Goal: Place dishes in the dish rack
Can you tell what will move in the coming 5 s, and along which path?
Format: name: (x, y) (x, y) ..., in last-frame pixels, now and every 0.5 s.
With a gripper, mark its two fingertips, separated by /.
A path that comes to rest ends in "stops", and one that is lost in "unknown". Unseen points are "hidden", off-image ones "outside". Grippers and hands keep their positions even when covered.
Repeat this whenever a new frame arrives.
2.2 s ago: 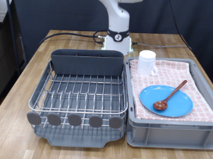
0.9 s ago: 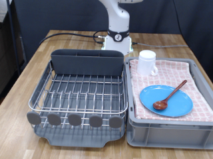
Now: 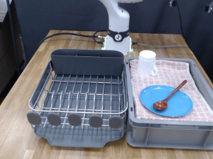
gripper: (174, 6)/(203, 11) (166, 27)/(193, 33) (163, 47)/(187, 52) (165, 53)/(190, 58) (168, 66)/(193, 72) (168, 74)/(192, 80) (164, 82)/(188, 88) (163, 86)/(186, 92) (161, 91)/(184, 97) (161, 92)/(183, 99) (166, 94)/(178, 97)

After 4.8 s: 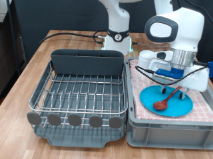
brown wooden spoon: (169, 97) (170, 98) (175, 90) (175, 77) (168, 60) (155, 53) (138, 46) (125, 37) (116, 30) (111, 27) (108, 27)
gripper: (164, 93)/(180, 98) (171, 95)/(174, 96) (175, 90)/(178, 91) (178, 74)/(180, 74) (172, 56)/(174, 57) (164, 51)/(166, 52) (142, 44)/(143, 45) (127, 37)/(128, 38) (119, 31)/(119, 32) (113, 23)/(113, 24) (111, 27)/(111, 27)

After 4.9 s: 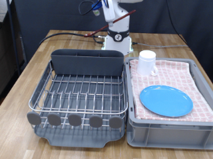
brown wooden spoon: (108, 26) (110, 34) (111, 43) (105, 46) (99, 49) (93, 61) stops
gripper: (110, 25)/(111, 26) (115, 35)/(115, 36) (115, 42)/(115, 43) (109, 44)/(110, 45) (104, 47)/(104, 48) (97, 49)/(98, 54) (96, 44)/(97, 52) (106, 31)/(109, 37) (120, 17)/(130, 22) (140, 26)/(155, 30) (151, 36)/(169, 41)

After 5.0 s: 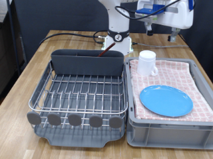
blue plate: (166, 101) (166, 101) (166, 101) (166, 101) (166, 101) (166, 101) (166, 101) (167, 101) (169, 102) (172, 102) (178, 102)
gripper: (151, 36)/(169, 41) (154, 49)/(174, 55) (153, 63)/(173, 68) (152, 65)/(172, 69) (145, 69)/(165, 71) (140, 75)/(160, 77) (142, 82)/(161, 83) (144, 88)/(164, 89) (149, 90)/(169, 90) (151, 91)/(171, 90) (156, 90)/(166, 90)

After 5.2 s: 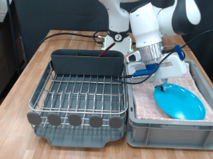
blue plate: (180, 102) (177, 99) (173, 96) (167, 88) (158, 76) (149, 65) (144, 59) (116, 54) (89, 48) (76, 47) (71, 49)
gripper: (158, 90)/(164, 90) (160, 90)/(161, 90) (155, 81)/(157, 81) (151, 70)/(152, 70) (143, 58)/(144, 58) (133, 40)/(134, 41) (131, 38)/(132, 39) (108, 35)/(109, 36) (75, 29)/(75, 29) (66, 26)/(67, 27) (60, 27)/(60, 27)

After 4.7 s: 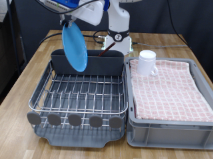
blue plate: (75, 46) (69, 51) (66, 56) (64, 54) (67, 57) (70, 63) (71, 70) (71, 75) (73, 79) (76, 83) (76, 86)
gripper: (64, 26)/(64, 26) (57, 29)/(58, 30) (55, 34)/(56, 34) (53, 33)/(54, 33) (56, 36)/(57, 36) (59, 42)/(60, 42) (61, 50)/(62, 51) (61, 55)/(62, 55) (63, 59)/(63, 59) (66, 63)/(67, 64) (69, 66)/(70, 66)

